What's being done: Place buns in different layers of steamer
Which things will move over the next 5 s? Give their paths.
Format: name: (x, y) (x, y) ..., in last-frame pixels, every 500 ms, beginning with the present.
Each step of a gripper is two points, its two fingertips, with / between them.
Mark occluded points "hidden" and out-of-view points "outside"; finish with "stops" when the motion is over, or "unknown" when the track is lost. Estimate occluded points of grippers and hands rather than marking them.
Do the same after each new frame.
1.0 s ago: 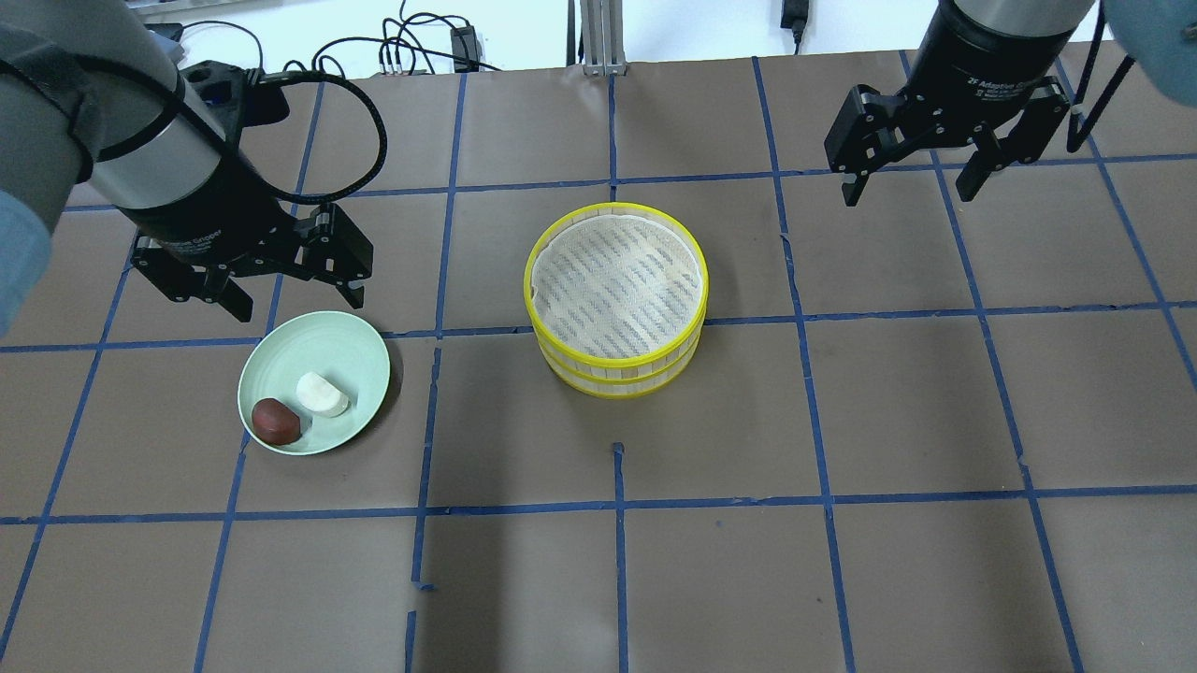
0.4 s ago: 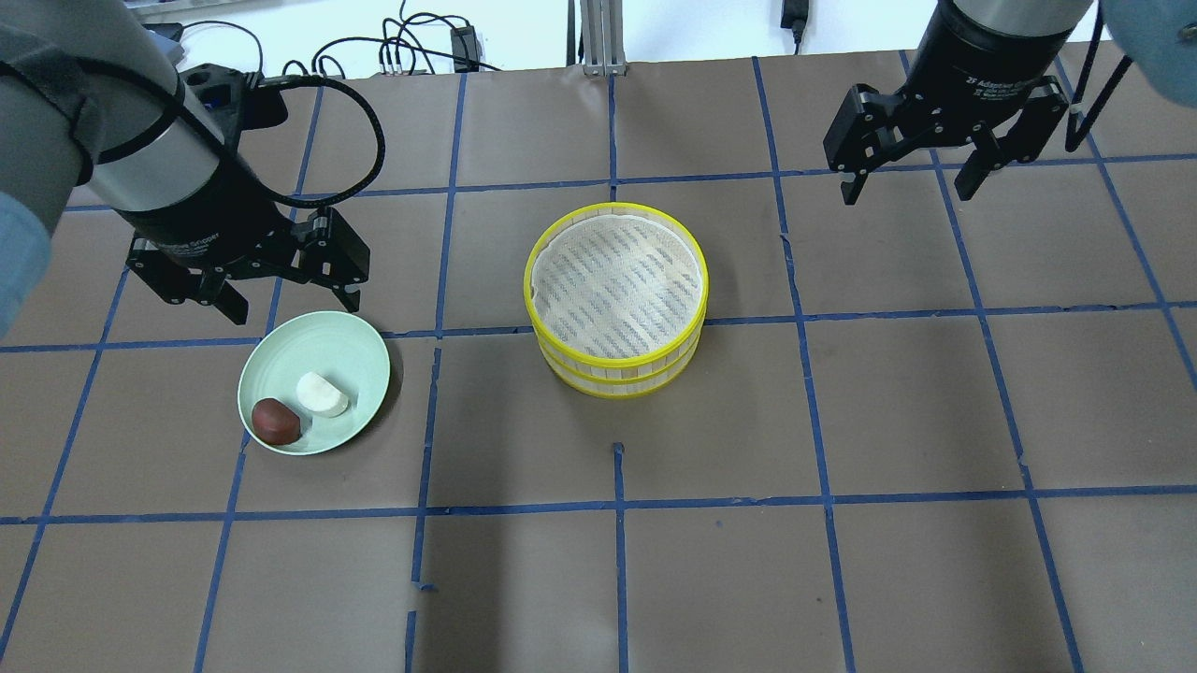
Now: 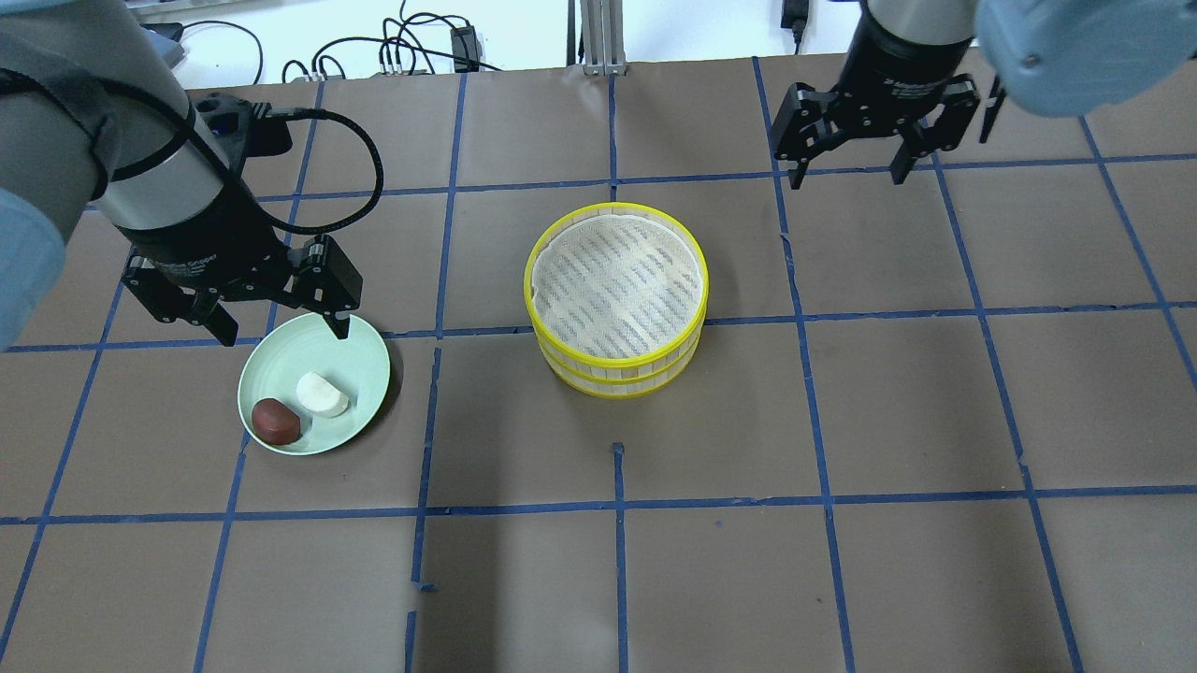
white bun: (322, 394) (322, 394) (322, 394) (322, 394) (322, 394) (333, 354) (345, 307) (451, 301) (562, 296) (584, 290) (577, 291)
yellow-rimmed steamer layer: (615, 292) (615, 292) (615, 292) (615, 283) (627, 264) (700, 245) (781, 225) (803, 227) (822, 229) (810, 216) (710, 213)
robot's left gripper: (239, 341)/(342, 333) (203, 375)/(296, 369) (250, 357)/(325, 352) (276, 380)/(346, 374) (294, 407)/(351, 403) (312, 384)/(329, 383) (379, 289)/(386, 289) (549, 266)/(556, 263) (598, 288)/(626, 277) (543, 273)/(610, 255) (384, 278)/(455, 278)
robot's right gripper: (797, 183)/(891, 179) (686, 231)/(762, 227) (677, 261)/(739, 259) (696, 271)/(712, 270) (713, 258)/(720, 258) (800, 218)/(807, 218) (891, 203)/(898, 202) (912, 204)/(919, 203) (912, 206)/(919, 205) (900, 198)/(907, 197) (792, 208)/(799, 208)

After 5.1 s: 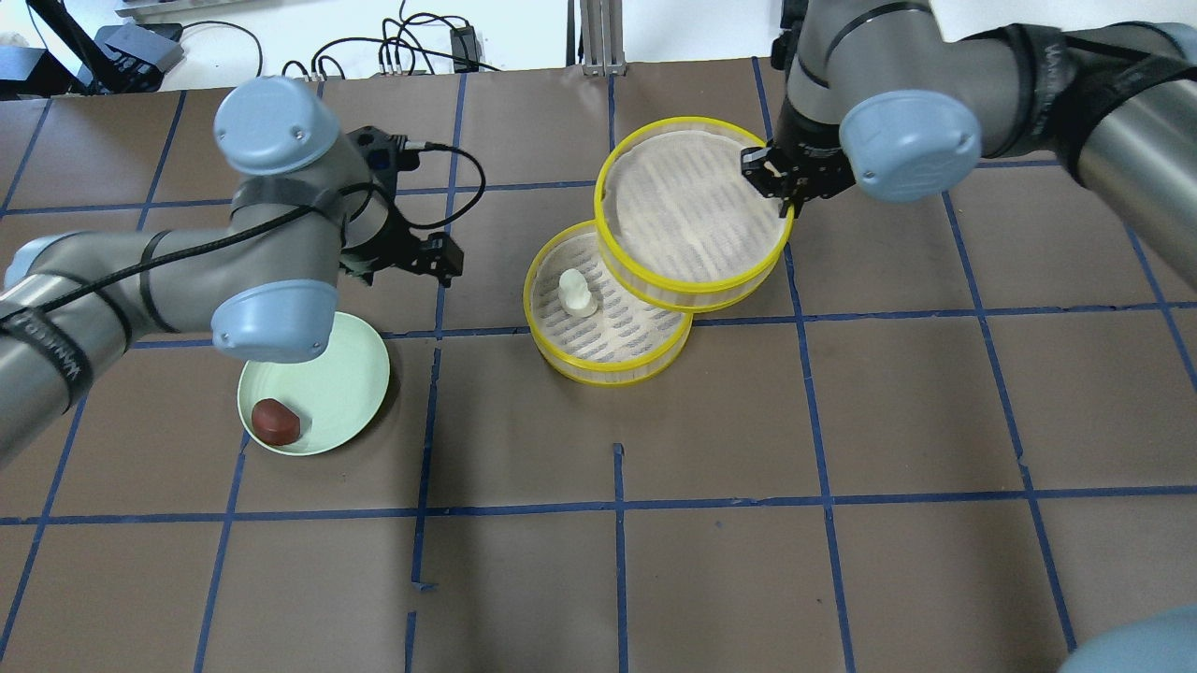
brown bun: (275, 423) (275, 423) (275, 421) (272, 401) (269, 380) (275, 357) (313, 325) (393, 286) (533, 247) (585, 271) (561, 301)
yellow-rimmed steamer layer: (692, 213) (609, 257) (602, 269) (604, 273) stops
robot's left gripper: (362, 293)/(434, 295) (278, 383)/(347, 386) (248, 418)/(316, 418) (256, 425)/(313, 425) (270, 401)/(285, 401) (272, 355)/(281, 355) (305, 319)/(314, 320) (441, 257)/(449, 255) (596, 233)/(603, 229) (581, 245)/(631, 223) (455, 224)/(526, 210)
robot's right gripper: (769, 216)/(776, 216) (697, 257)/(704, 258) (691, 267)/(698, 267) (694, 271)/(701, 271) (694, 273)/(702, 273) (688, 275)/(707, 276) (715, 217)/(777, 222) (827, 207)/(929, 209) (841, 219)/(949, 215) stops

